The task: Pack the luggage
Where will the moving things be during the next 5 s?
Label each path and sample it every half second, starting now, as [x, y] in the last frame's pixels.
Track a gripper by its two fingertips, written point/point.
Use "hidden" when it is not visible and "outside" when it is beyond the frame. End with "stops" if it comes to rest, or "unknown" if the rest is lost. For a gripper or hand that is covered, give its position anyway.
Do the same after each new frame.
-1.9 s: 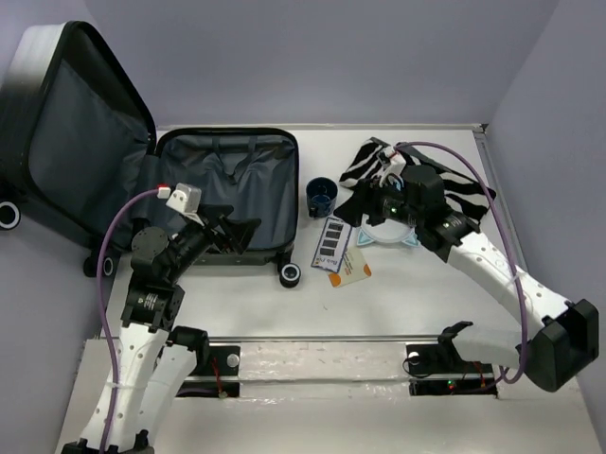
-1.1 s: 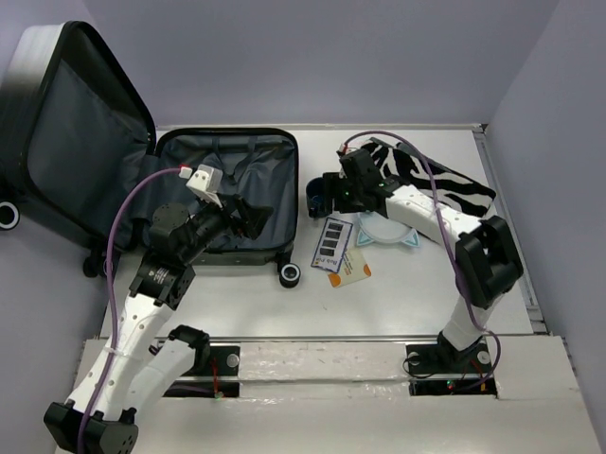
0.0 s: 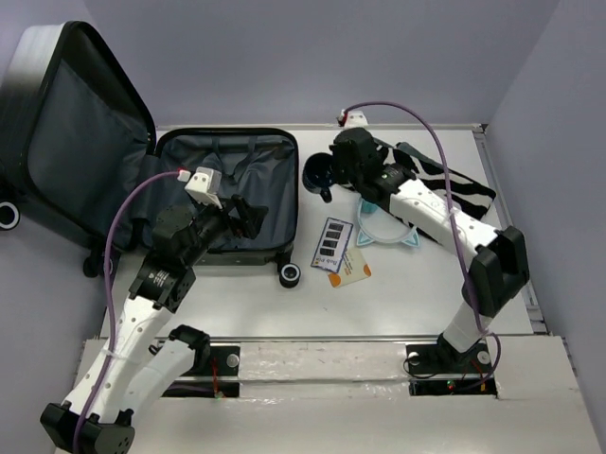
dark blue mug: [319, 174] [286, 179] [260, 183] [266, 204] stops
teal cat-ear headphones: [388, 213] [388, 213] [388, 213] [388, 213] [388, 213] [389, 212] [369, 197] [244, 169] [219, 189] stops
robot's left gripper: [235, 200]/[265, 207] [198, 203]/[231, 198] [195, 205]/[228, 198] [192, 205]/[226, 198] [197, 205]/[231, 199] [200, 204]/[233, 199] [201, 203]/[234, 199] [191, 204]/[225, 198] stops
robot's right gripper: [334, 166]/[335, 166] [272, 161]/[272, 160] [259, 179]/[267, 172] [305, 168]/[317, 163] [353, 230]/[370, 226] [362, 227]/[365, 226] [349, 192]/[353, 191] [220, 177]/[225, 174] [258, 190]/[281, 177] [325, 227]/[353, 222] [323, 237]/[352, 234]

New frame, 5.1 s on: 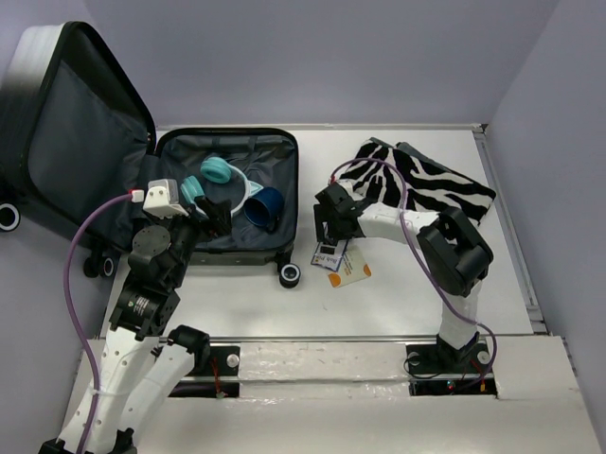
white pack of bobby pins: [331, 243] [329, 238] [308, 178] hidden [182, 220] stops
cream and orange sachet: [347, 267] [347, 267] [347, 267] [347, 267] [347, 267] [347, 267] [347, 267] [344, 265] [342, 265] [340, 259] [281, 197]
robot's left gripper: [196, 203]/[229, 199] [196, 203]/[230, 199] [197, 203]/[231, 199] [196, 203]/[230, 200] [271, 210]/[291, 216] [319, 267]/[336, 269] [322, 271]/[340, 273] [331, 266]/[344, 267] [336, 266]/[336, 266] [337, 259]/[337, 259] [293, 205]/[293, 205]
robot's right gripper: [323, 236]/[350, 234] [331, 226]/[332, 226] [306, 163]/[306, 163] [253, 199]/[282, 191] [353, 252]/[376, 251] [366, 258]/[377, 259] [358, 263]/[369, 264] [349, 260]/[359, 261] [351, 263]/[353, 264] [348, 255]/[365, 258] [373, 216]/[395, 218]

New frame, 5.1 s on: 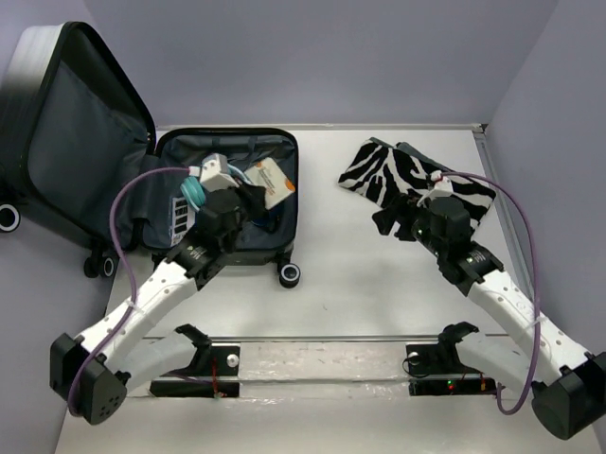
cream and orange sachet: [268, 184] [237, 195] hidden [228, 197] stops
zebra-striped towel: [419, 190] [419, 190] [417, 197] [414, 210] [417, 222] [417, 222] [417, 222] [413, 221] [410, 220] [397, 211] [343, 166]
robot's left gripper: [264, 189]/[264, 189] [205, 196]/[228, 177] [251, 196]/[278, 188] [300, 211]/[330, 213] [331, 213]/[361, 217] [334, 222]/[362, 228] [351, 217]/[377, 220] [359, 214]/[381, 215] [371, 216]/[371, 216] [363, 192]/[363, 192] [320, 132]/[320, 132]
robot's right gripper: [374, 214]/[397, 217] [399, 204]/[424, 215] [376, 185]/[393, 188] [386, 221]/[389, 222] [384, 229]/[410, 238] [465, 208]/[485, 232] [476, 232]/[490, 260] [472, 239]/[483, 267] [458, 235]/[458, 237] [452, 210]/[453, 210] [394, 162]/[394, 162]

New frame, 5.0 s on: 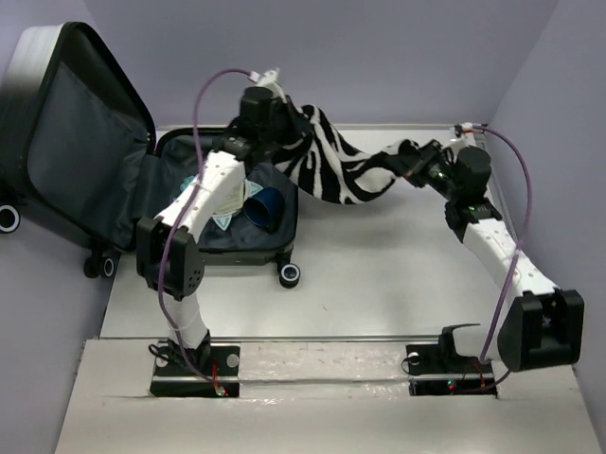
dark blue mug: [263, 207] [264, 211] [265, 224] [265, 224] [265, 224] [272, 221] [281, 217] hidden hidden hidden hidden
zebra-striped towel: [339, 163] [208, 163] [214, 197] [214, 197] [214, 197] [221, 195] [232, 193] hidden hidden hidden hidden
black and white astronaut suitcase: [142, 166] [142, 166] [142, 166] [142, 166] [142, 164] [169, 164] [228, 175] [277, 195] [287, 199] stops
robot's left gripper: [310, 127]/[310, 126] [148, 141]/[173, 120] [105, 194]/[137, 169] [62, 257]/[86, 220] [61, 233]/[76, 216] [75, 196]/[76, 196] [226, 195]/[250, 198] [251, 111]/[301, 106] [190, 102]/[219, 90] [184, 105]/[209, 90] [186, 117]/[210, 103]
robot's right gripper: [386, 157]/[386, 157] [240, 170]/[250, 173] [238, 192]/[260, 193] [268, 190]/[289, 181] [288, 211]/[311, 203] [296, 210]/[297, 210] [311, 205]/[312, 205] [356, 207]/[358, 208] [377, 158]/[405, 157] [356, 244]/[383, 237] [372, 222]/[389, 217]

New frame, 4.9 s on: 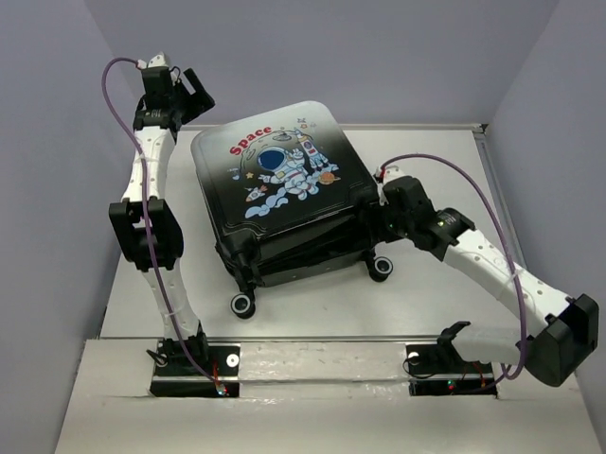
black and white astronaut suitcase: [287, 198] [294, 201] [294, 203] [296, 204] [297, 205] [294, 197] [280, 195] [280, 195] [280, 195] [282, 194] [294, 189]
robot's left gripper: [187, 115]/[211, 101] [185, 118]/[209, 104] [191, 109]/[214, 96] [225, 125]/[243, 117] [227, 154]/[244, 146] [190, 227]/[208, 210] [160, 198]/[186, 183] [205, 225]/[218, 220] [234, 265]/[238, 263] [238, 263]/[241, 262] [281, 271]/[284, 270]
robot's right gripper: [368, 230]/[385, 225] [376, 244]/[394, 241] [376, 233]/[393, 229] [327, 284]/[327, 284] [358, 250]/[358, 250] [347, 171]/[359, 173] [349, 124]/[361, 124] [314, 298]/[322, 287] [303, 285]/[315, 274] [304, 274]/[307, 272] [324, 284]/[324, 284]

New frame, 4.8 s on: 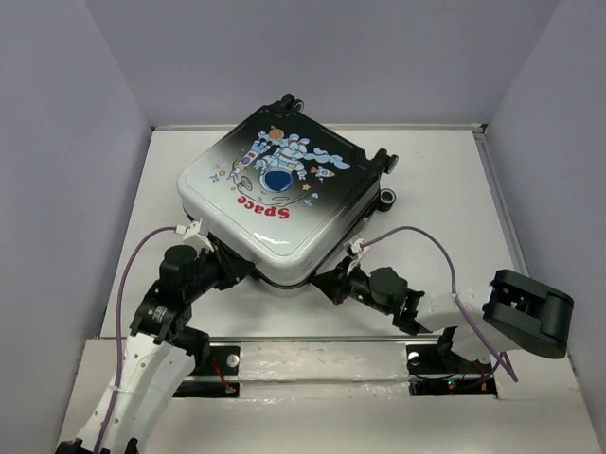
black and white astronaut suitcase: [283, 193] [306, 185] [311, 185] [313, 184] [315, 185] [318, 188] [318, 196] [308, 200] stops
robot's left gripper: [251, 265]/[254, 264] [316, 267]/[320, 266] [280, 201]/[302, 198] [187, 176]/[205, 160] [201, 182]/[214, 167] [220, 210]/[232, 196] [216, 234]/[235, 220] [213, 114]/[242, 100] [201, 172]/[227, 159] [193, 234]/[215, 218] [205, 239]/[213, 230]
robot's right gripper: [310, 277]/[310, 277] [318, 292]/[318, 292] [316, 286]/[316, 286] [342, 270]/[347, 269] [406, 231]/[406, 231] [385, 197]/[385, 197] [388, 188]/[389, 189] [378, 189]/[395, 194] [395, 196]/[413, 200] [376, 257]/[378, 256] [390, 240]/[390, 240]

